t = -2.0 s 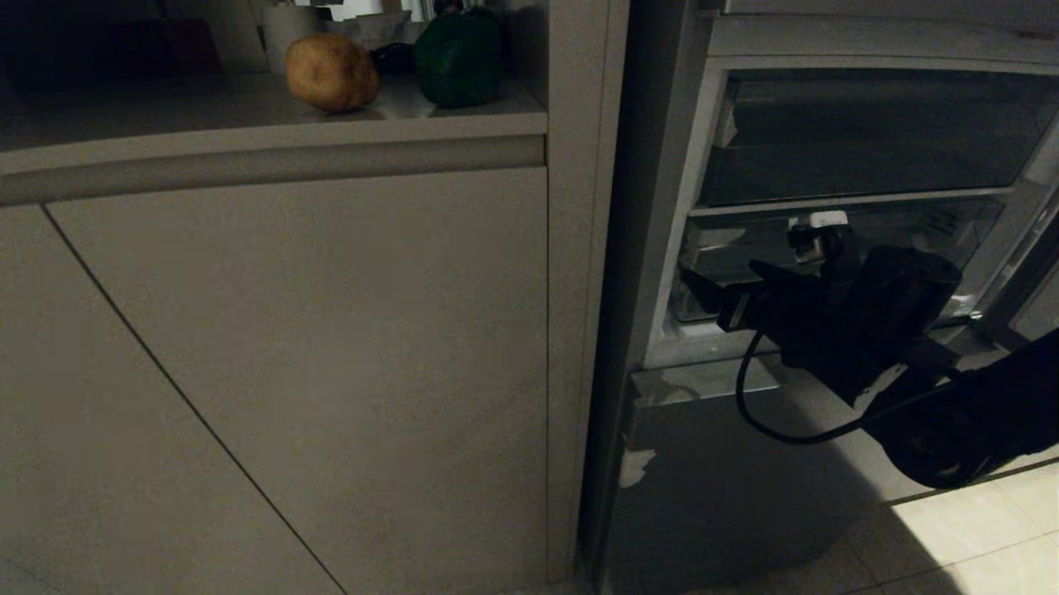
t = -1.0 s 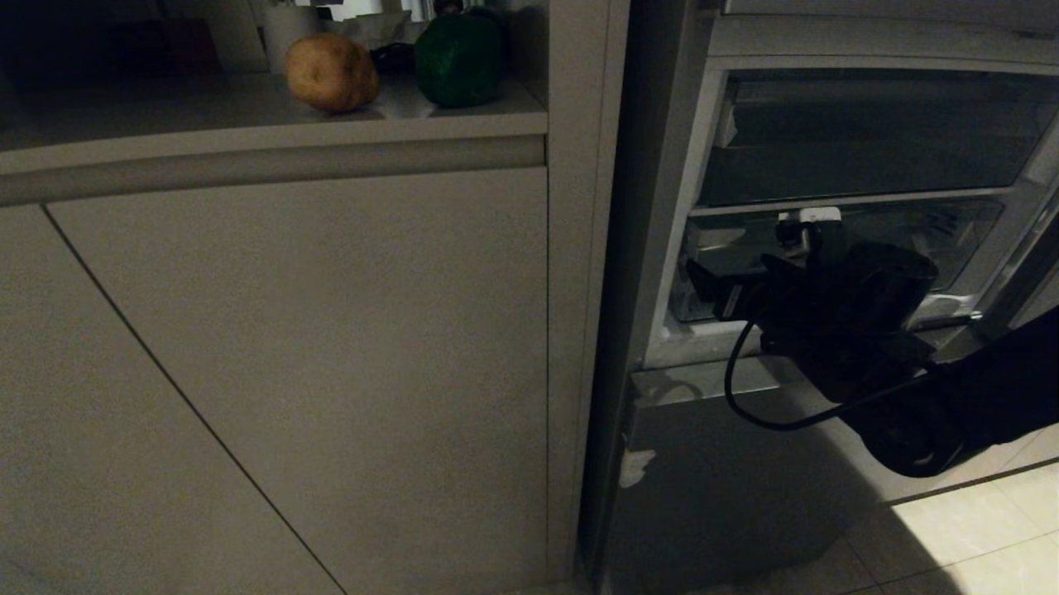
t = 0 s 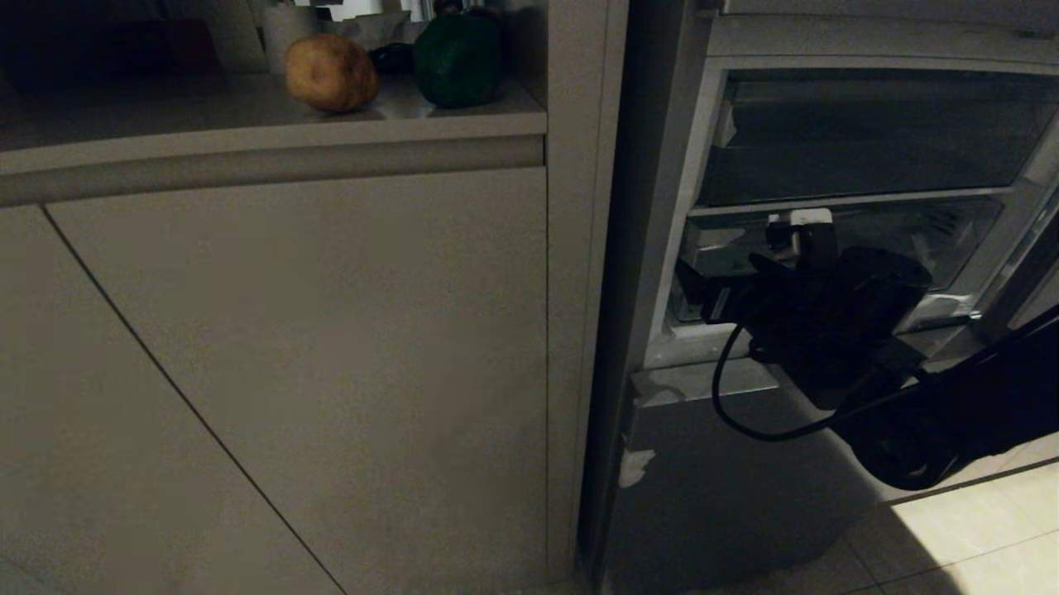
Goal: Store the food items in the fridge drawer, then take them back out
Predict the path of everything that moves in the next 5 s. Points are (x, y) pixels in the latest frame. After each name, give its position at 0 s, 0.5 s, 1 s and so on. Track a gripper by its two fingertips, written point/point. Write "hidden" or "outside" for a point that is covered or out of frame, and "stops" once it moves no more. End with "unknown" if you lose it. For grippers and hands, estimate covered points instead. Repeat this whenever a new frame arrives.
clear plastic fridge drawer: (836, 264) (837, 267) (838, 269) (849, 281) (867, 299) (880, 314) (880, 314) (880, 314) (880, 314) (879, 317) (862, 345)
brown potato: (331, 74) (331, 74) (331, 74) (331, 75) (332, 75) (333, 76) (333, 76) (333, 76) (334, 77) (335, 81) (350, 133)
green bell pepper: (458, 59) (458, 59) (458, 59) (458, 60) (458, 62) (458, 63) (458, 63) (458, 63) (460, 64) (460, 68) (465, 120)
robot's right gripper: (675, 263)/(749, 257) (687, 262)/(716, 259) (691, 266)/(692, 266) (708, 275)/(710, 275) (738, 304)/(740, 304) (760, 366)/(797, 356) (836, 425)/(897, 403) (1029, 430)/(1032, 429) outside outside outside

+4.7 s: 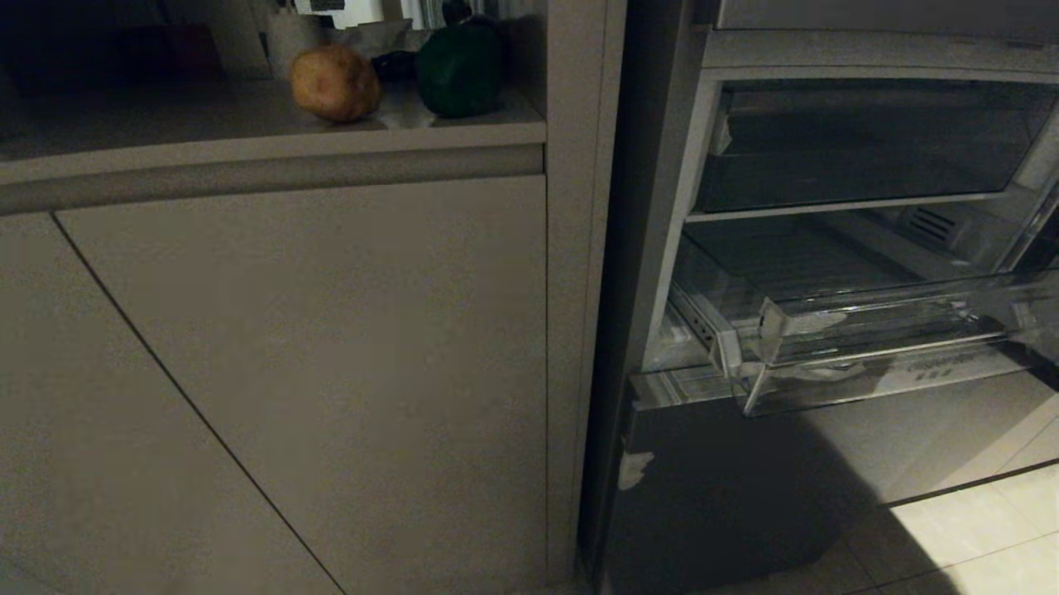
clear plastic fridge drawer: (879, 319) (854, 359) (840, 388) (837, 395) (837, 395) (837, 395) (837, 395) (837, 395) (837, 395) (837, 395) (843, 401)
brown potato: (336, 83) (357, 158) (372, 214) (376, 226) stops
green bell pepper: (460, 69) (467, 145) (473, 199) (475, 210) stops
robot's right gripper: outside outside outside outside outside outside outside outside outside (866, 381)/(868, 381) (808, 367)/(810, 367)

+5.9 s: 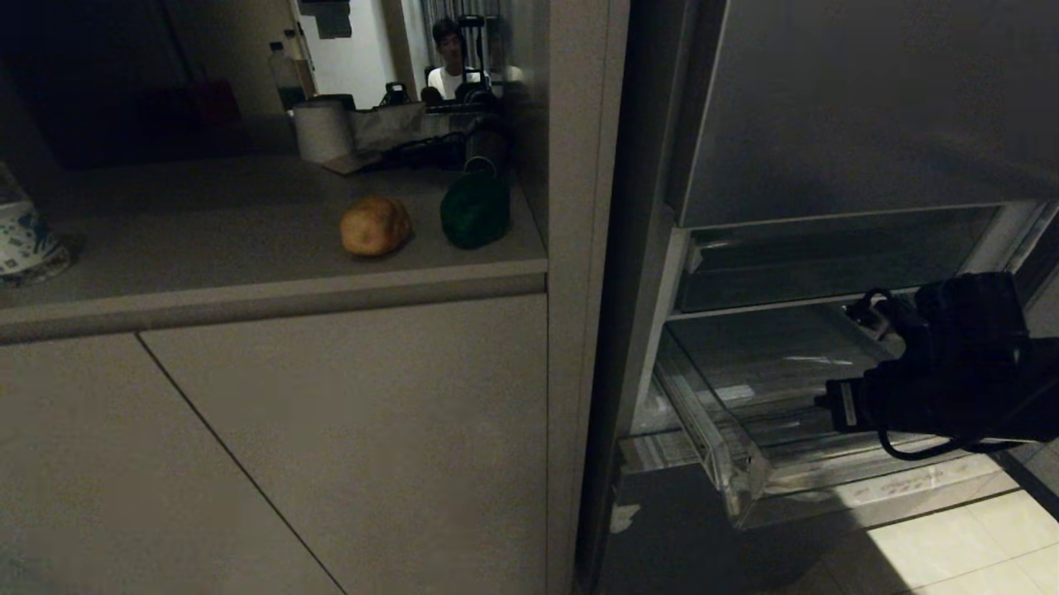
robot's left gripper: outside outside outside outside outside outside outside (29, 318)/(82, 316) (158, 183)/(238, 171) (255, 177)/(338, 170) (288, 177)/(371, 170)
robot's right gripper: (820, 402)/(821, 402) (866, 428)/(868, 428) (895, 445)/(897, 445) (973, 430)/(975, 429) outside outside stops

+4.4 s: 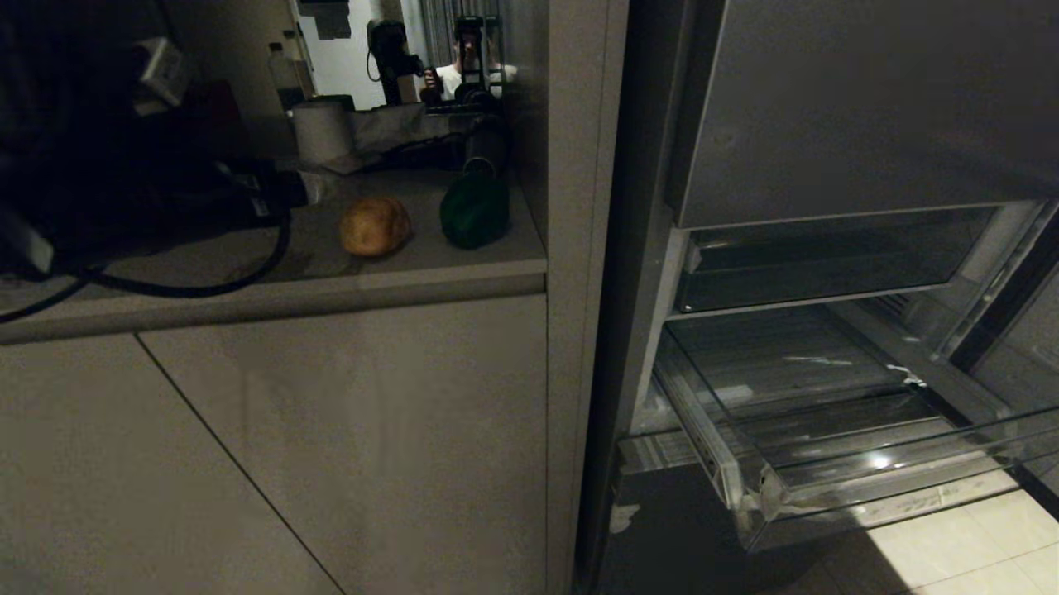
brown potato: (376, 226) (376, 226) (376, 226) (376, 226) (376, 226) (376, 226) (376, 226) (375, 219) (373, 211) (384, 210) (558, 294)
robot's left gripper: (244, 183)/(327, 177) (283, 174)/(367, 166) (303, 187)/(385, 180) (308, 198)/(390, 192) (314, 206)/(395, 200) (330, 215)/(409, 210) (337, 215)/(413, 211) (354, 215)/(397, 213) (316, 152)/(365, 148) (377, 192)/(424, 199) (538, 268)/(590, 286)

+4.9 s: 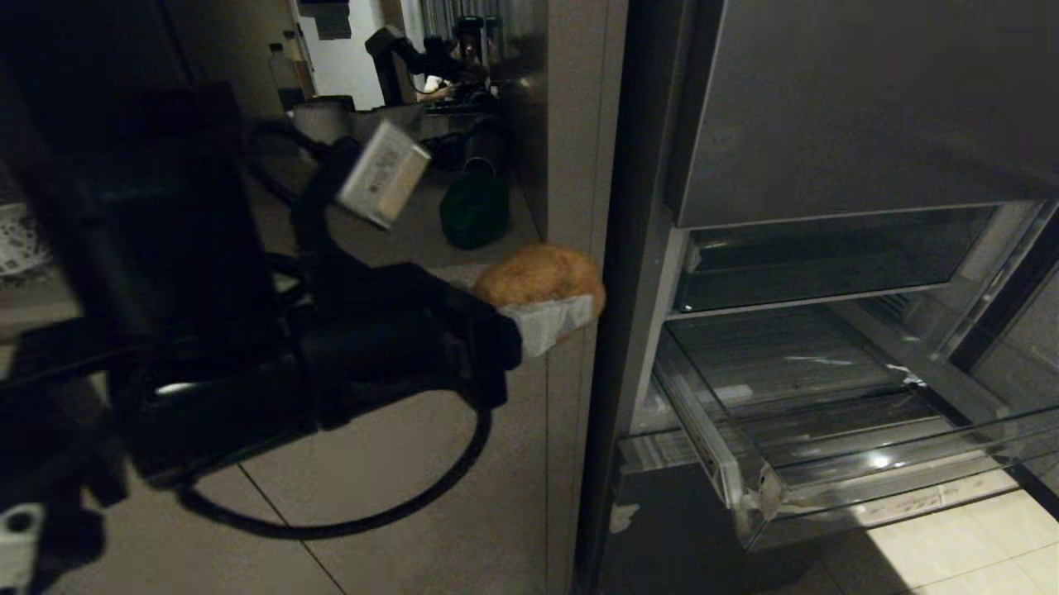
brown potato: (539, 293) (675, 302) (728, 321) (770, 344) (802, 382) (839, 451) (916, 416) (941, 412) (956, 415) stops
robot's left gripper: (518, 267)/(569, 285) (653, 274)/(708, 291) (711, 293)/(765, 311) (757, 312)/(812, 332) (786, 332)/(842, 354) (771, 338)/(851, 371) (728, 328)/(818, 360) (594, 278)/(687, 302) (368, 190)/(461, 195) (341, 126)/(436, 124) (393, 136)/(479, 136)

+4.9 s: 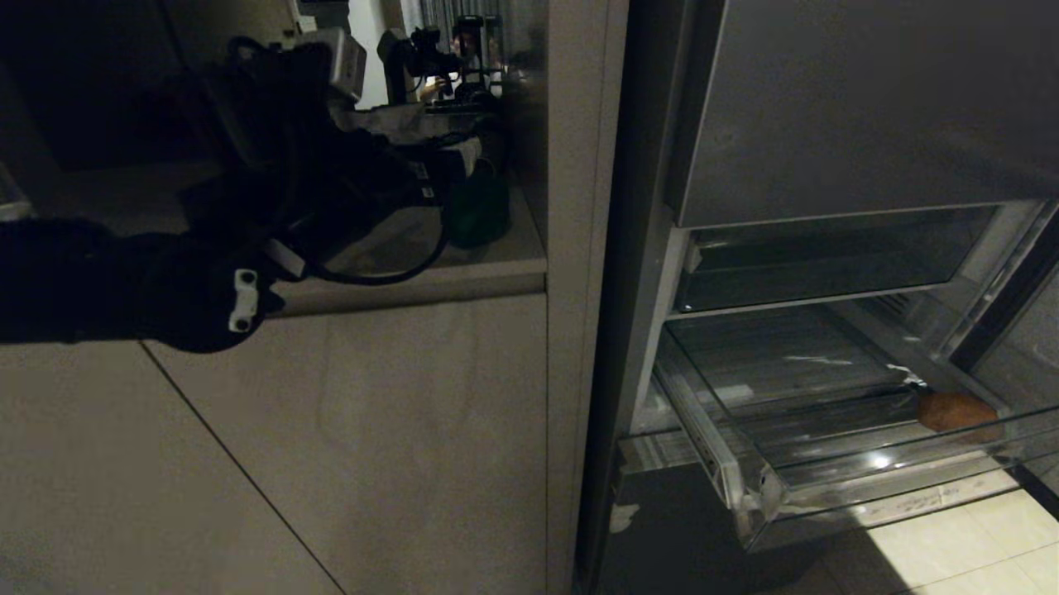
green bell pepper: (475, 210) (475, 210) (475, 210) (475, 210) (475, 210) (475, 210) (475, 210) (473, 208) (466, 202) (475, 209) (557, 281)
robot's left gripper: (388, 133)/(475, 133) (415, 147)/(496, 148) (429, 161)/(507, 164) (435, 173)/(512, 176) (438, 182)/(513, 187) (439, 187)/(513, 192) (439, 187)/(513, 193) (436, 183)/(511, 189) (447, 183)/(497, 187) (438, 181)/(493, 187) (516, 253)/(579, 278)

